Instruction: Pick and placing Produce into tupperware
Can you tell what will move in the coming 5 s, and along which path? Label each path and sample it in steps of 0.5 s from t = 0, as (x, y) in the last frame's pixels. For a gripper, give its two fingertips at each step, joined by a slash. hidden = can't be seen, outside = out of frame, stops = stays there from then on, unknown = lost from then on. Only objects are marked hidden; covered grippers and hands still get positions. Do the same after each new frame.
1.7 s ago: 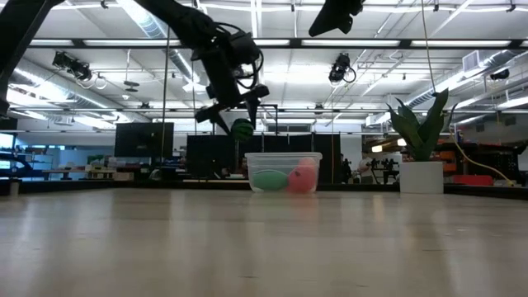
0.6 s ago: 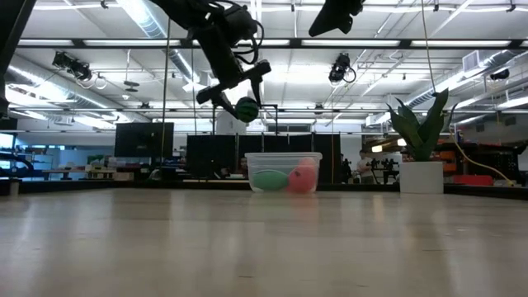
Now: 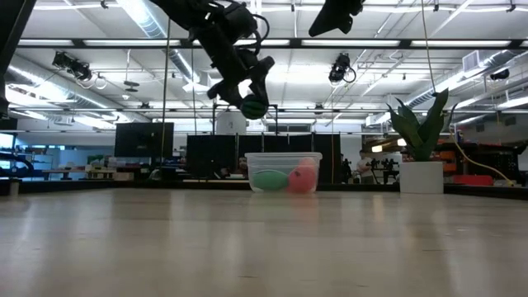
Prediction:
small striped toy watermelon: (254, 106) (253, 108) (252, 109) (258, 129) (260, 139) (267, 136) (272, 138) (269, 152) (269, 152) (268, 153) (265, 156)
robot's left gripper: (250, 112)/(268, 105) (251, 112)/(269, 104) (249, 114)/(265, 108) (255, 135)/(272, 127) (258, 143)/(274, 135) (266, 140)/(282, 133) (269, 139)/(285, 132) (267, 151)/(284, 145) (265, 152)/(282, 146) stops
robot's right gripper: (310, 33)/(310, 34) (310, 33)/(310, 34) (310, 33)/(310, 34) (310, 33)/(310, 34) (310, 33)/(310, 34) (309, 32)/(309, 33) (307, 30)/(307, 32) (309, 41)/(310, 42) (306, 60)/(307, 61) stops

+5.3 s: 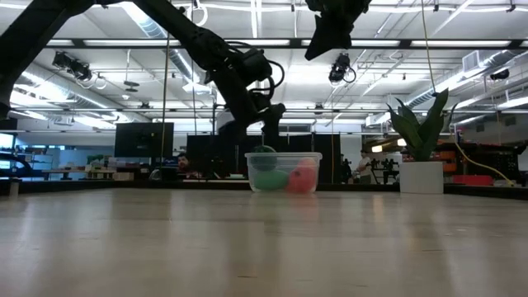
small striped toy watermelon: (264, 158) (266, 168) stops
robot's left gripper: (256, 153)/(279, 148) (256, 134)/(274, 128) (261, 84)/(261, 84) (252, 38)/(252, 38) (242, 14)/(243, 14) (241, 15)/(241, 14) (242, 14)/(242, 13) (245, 7)/(245, 6) (247, 3)/(247, 2) stops
robot's right gripper: (306, 58)/(307, 59) (306, 57)/(307, 59) (306, 57)/(307, 59) (304, 56)/(305, 57) (395, 58)/(395, 58) outside outside outside outside outside outside

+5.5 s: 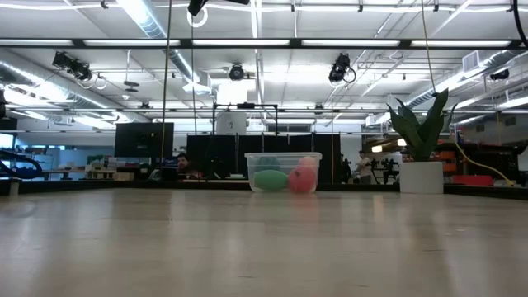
light green toy fruit: hidden hidden hidden hidden hidden (472, 157) (379, 121) (317, 96) (299, 114) (291, 141) (285, 164)
robot's right gripper: outside outside outside outside outside (482, 154)/(471, 171) (348, 111)/(362, 123) (305, 86)/(316, 90) (282, 121)/(294, 124) (281, 145)/(293, 146) (278, 145)/(293, 146)

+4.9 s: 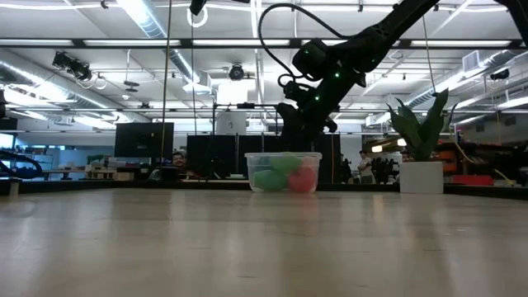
robot's left gripper: outside outside outside outside outside outside outside outside (133, 46)/(133, 45) (145, 73)/(145, 72) (144, 72)/(143, 70)
robot's right gripper: (279, 145)/(293, 146) (279, 108)/(291, 112) (296, 22)/(297, 23) outside outside outside outside outside (425, 5)/(424, 6) (417, 44)/(416, 44) (424, 63)/(423, 64)

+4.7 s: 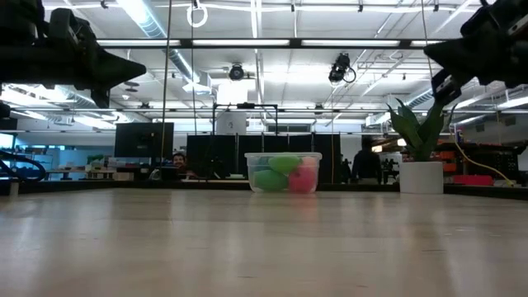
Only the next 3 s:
robot's right gripper: (423, 51)/(423, 51) (424, 64)/(423, 65) stops

